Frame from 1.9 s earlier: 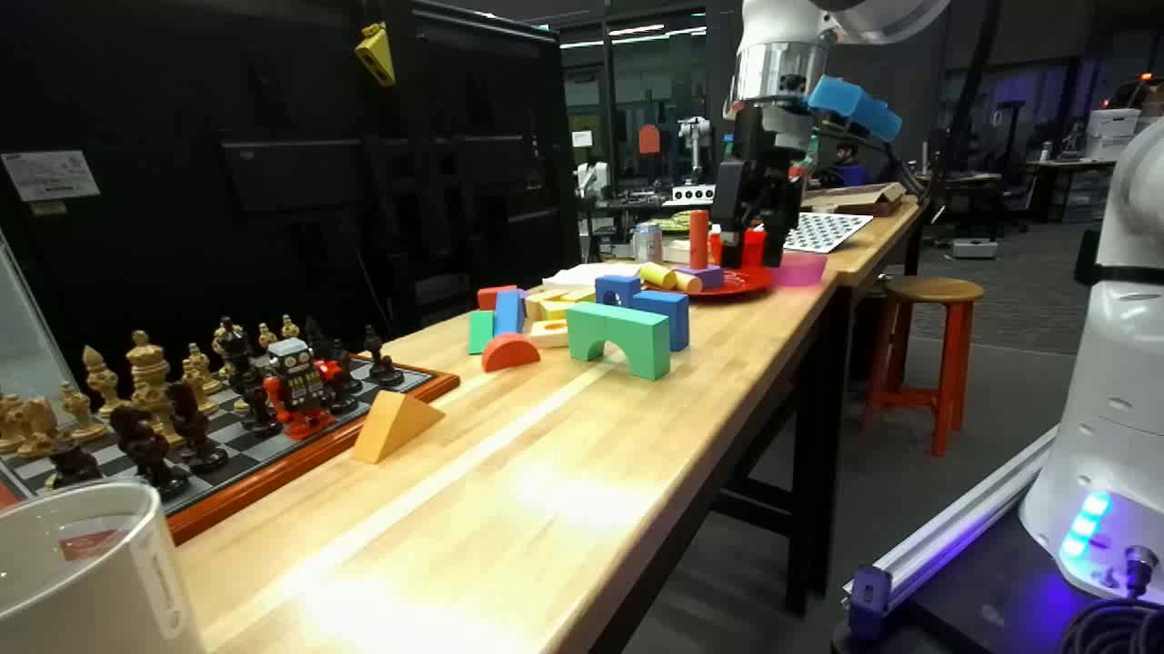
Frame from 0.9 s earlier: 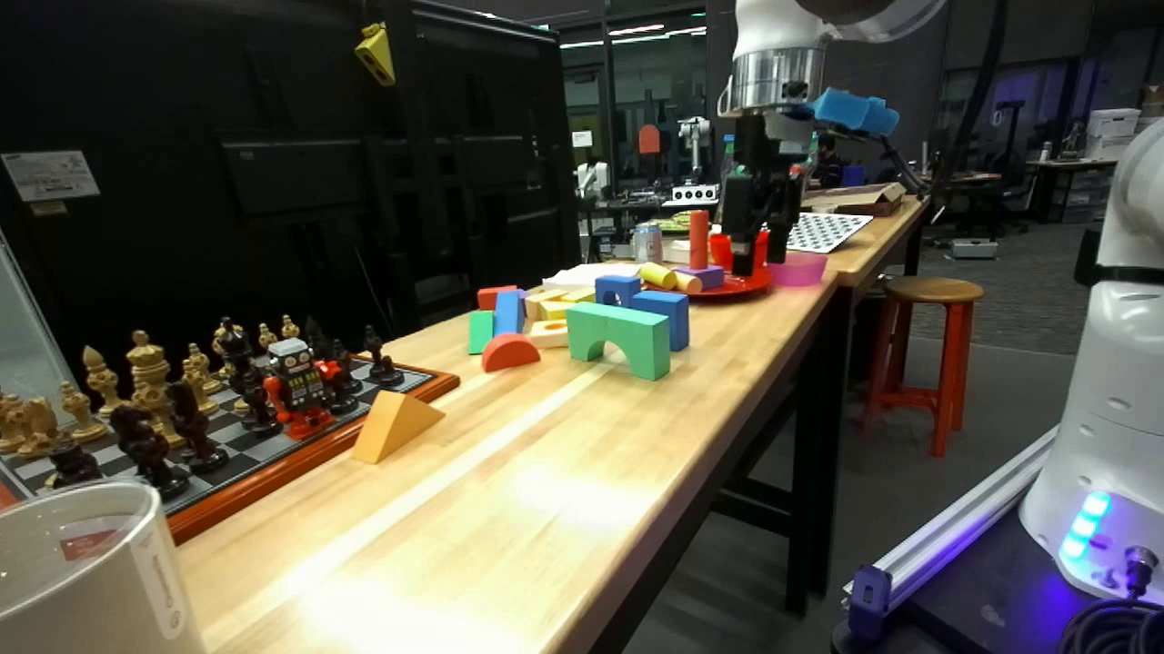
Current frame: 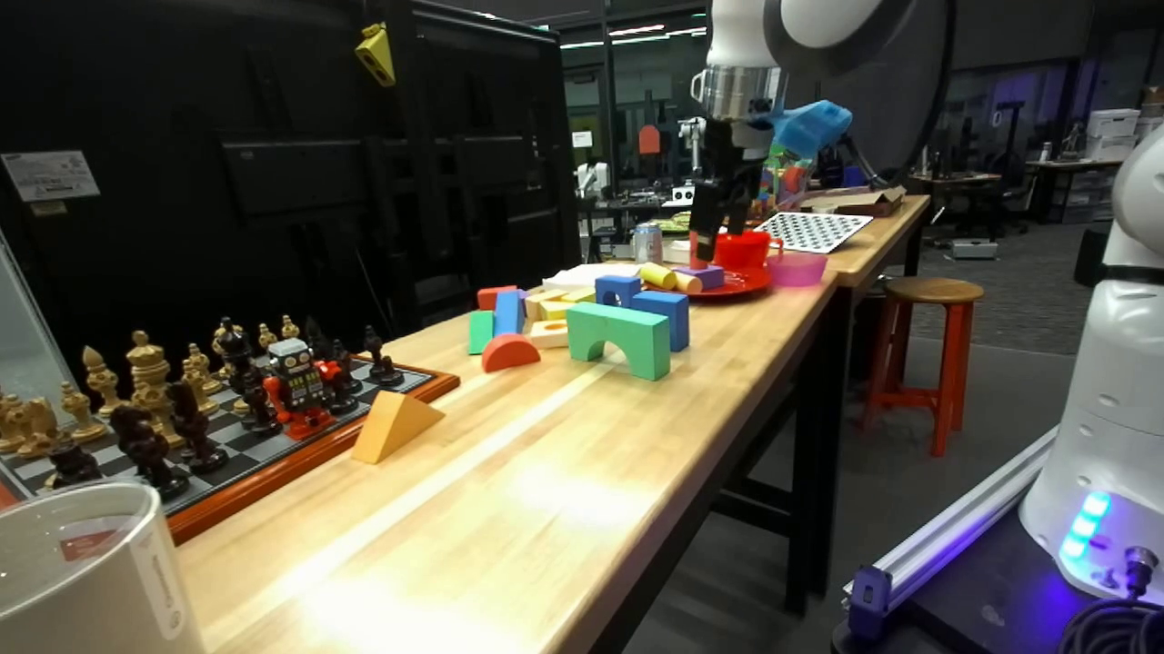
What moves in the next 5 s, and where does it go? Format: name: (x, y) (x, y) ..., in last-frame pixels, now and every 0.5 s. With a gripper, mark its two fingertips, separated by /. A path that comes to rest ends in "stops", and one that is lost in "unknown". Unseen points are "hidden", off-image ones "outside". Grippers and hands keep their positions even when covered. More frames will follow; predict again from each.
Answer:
solid blue block: (660, 320) (660, 320) (661, 320) (661, 320) (664, 316) (679, 287) (690, 259) (677, 243) (661, 245) (638, 253) (630, 264)
black robot gripper: (704, 260)/(735, 245) (671, 284)/(702, 267) (663, 295)/(691, 282) (657, 305)/(680, 295) (653, 311)/(673, 304) (669, 288)/(688, 279) (680, 264)/(699, 255) (668, 249)/(686, 240) (652, 248)/(670, 241) (629, 255)/(647, 248) (620, 266)/(639, 259)

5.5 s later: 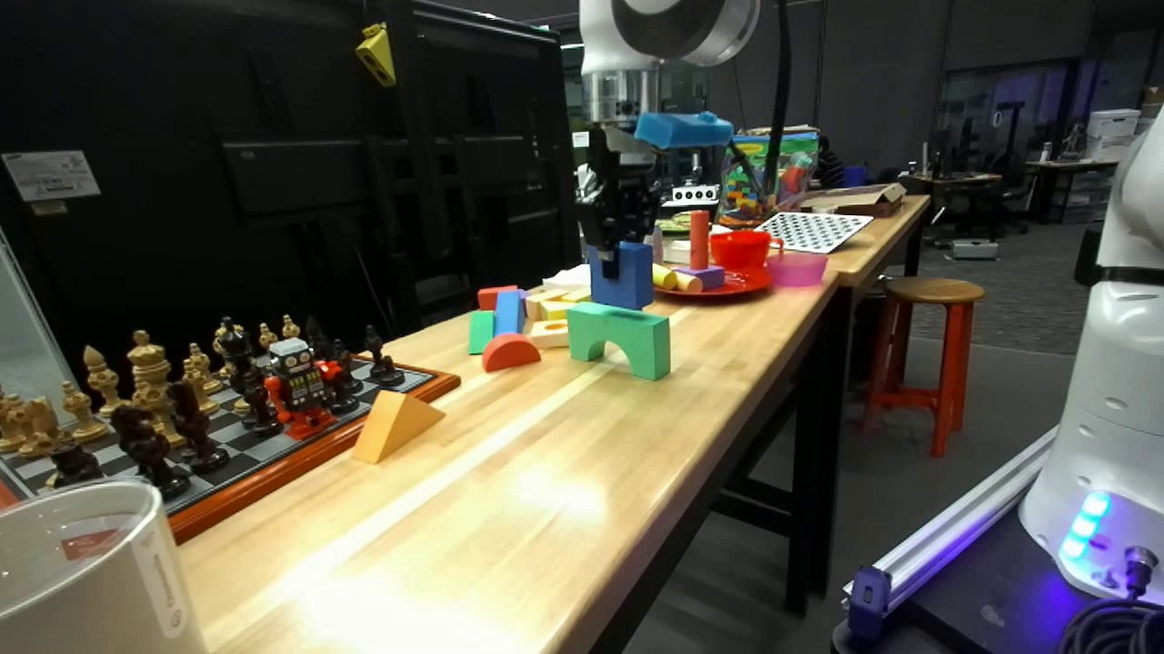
black robot gripper: (611, 278)/(631, 271) (609, 282)/(629, 274) (609, 283)/(629, 276) (604, 283)/(635, 274) (600, 282)/(640, 272) (596, 273)/(643, 263) (596, 240)/(643, 231) (619, 205)/(669, 201) (650, 202)/(702, 200) (660, 213)/(713, 213) (656, 230)/(705, 226)

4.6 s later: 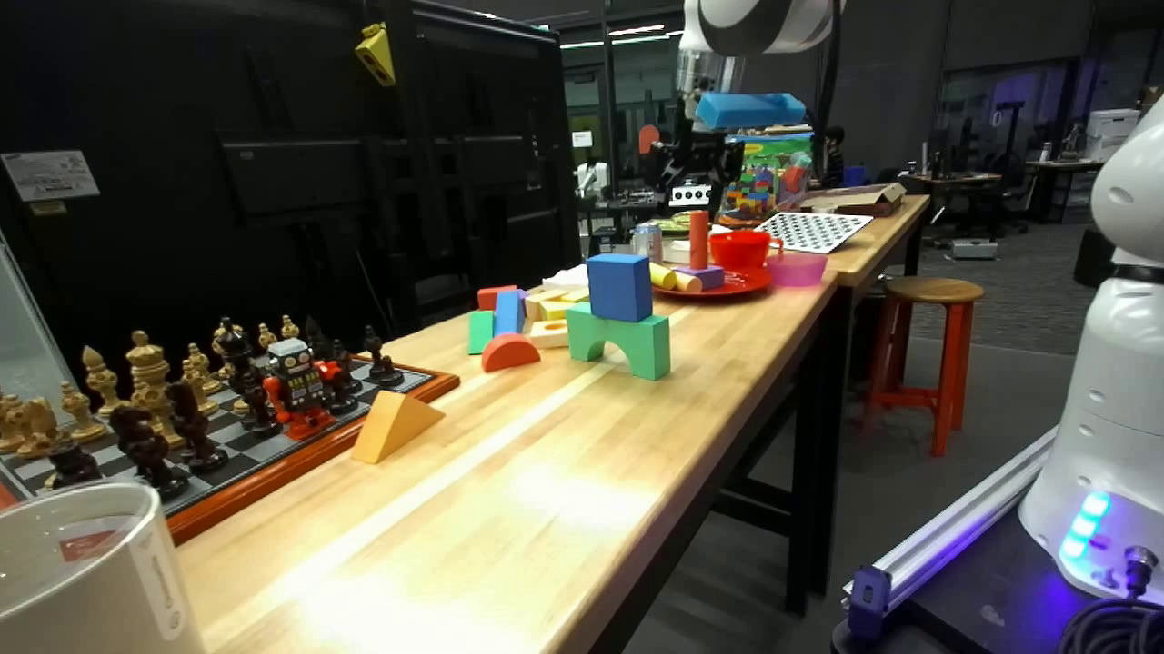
black robot gripper: (660, 216)/(713, 216) (655, 233)/(703, 228) (652, 237)/(696, 230) (641, 242)/(681, 234) (618, 249)/(657, 241) (601, 264)/(641, 257) (603, 278)/(639, 271) (604, 283)/(638, 276) (607, 289)/(631, 282) (609, 289)/(624, 283) (607, 283)/(622, 278)

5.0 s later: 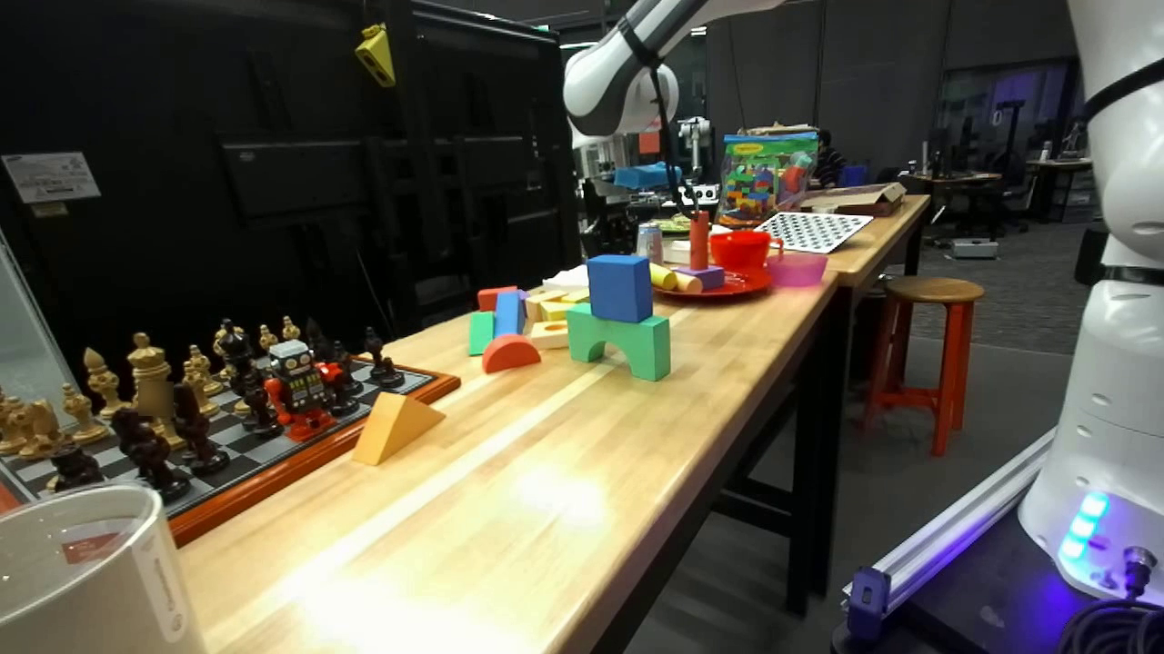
blue block with round hole: hidden (615, 256) (628, 223) (637, 201) (649, 185) (640, 193) (631, 201) (623, 208) (620, 213) (616, 218) (614, 222)
black robot gripper: (607, 283)/(622, 278) (608, 248)/(623, 243) (618, 214)/(635, 211) (628, 190)/(645, 186) (640, 176)/(657, 173) (631, 182)/(648, 178) (622, 188)/(640, 184) (614, 193)/(632, 190) (611, 198)/(630, 194) (607, 203)/(627, 198) (604, 207)/(626, 202)

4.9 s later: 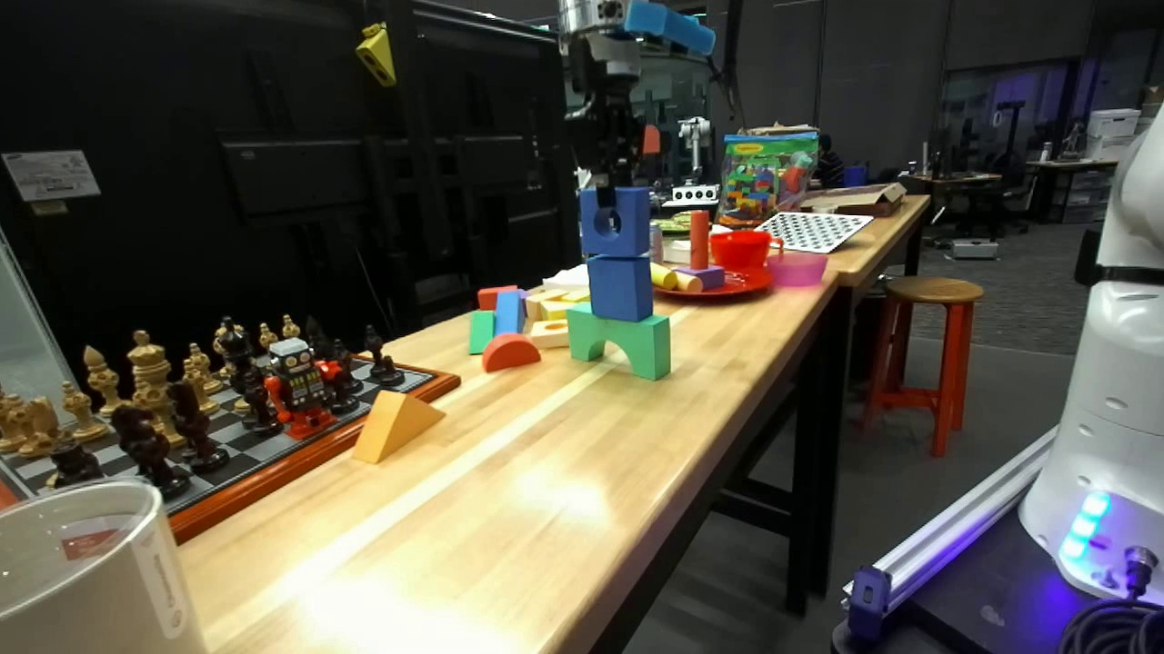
black robot gripper: (606, 207)/(626, 202) (597, 207)/(631, 202) (591, 200)/(633, 194) (584, 137)/(628, 137) (606, 142)/(632, 133) (619, 158)/(620, 141) (621, 181)/(600, 162) (601, 192)/(572, 176) (581, 202)/(544, 191) (570, 208)/(517, 201) (574, 237)/(520, 240)

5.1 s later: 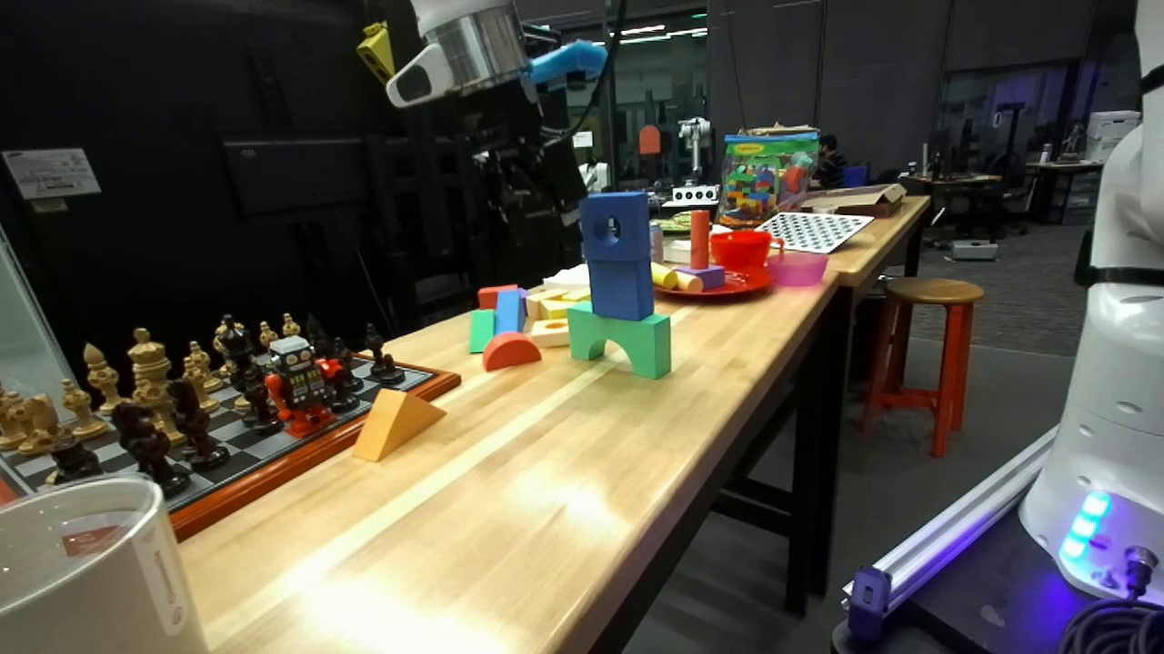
black robot gripper: (575, 242)/(520, 245) (571, 274)/(524, 278) (562, 289)/(517, 290) (546, 285)/(500, 291) (516, 286)/(479, 290) (493, 293)/(465, 290) (487, 295)/(462, 292) (482, 301)/(464, 298) (487, 309)/(466, 303) (490, 318)/(456, 312) (495, 343)/(455, 331)

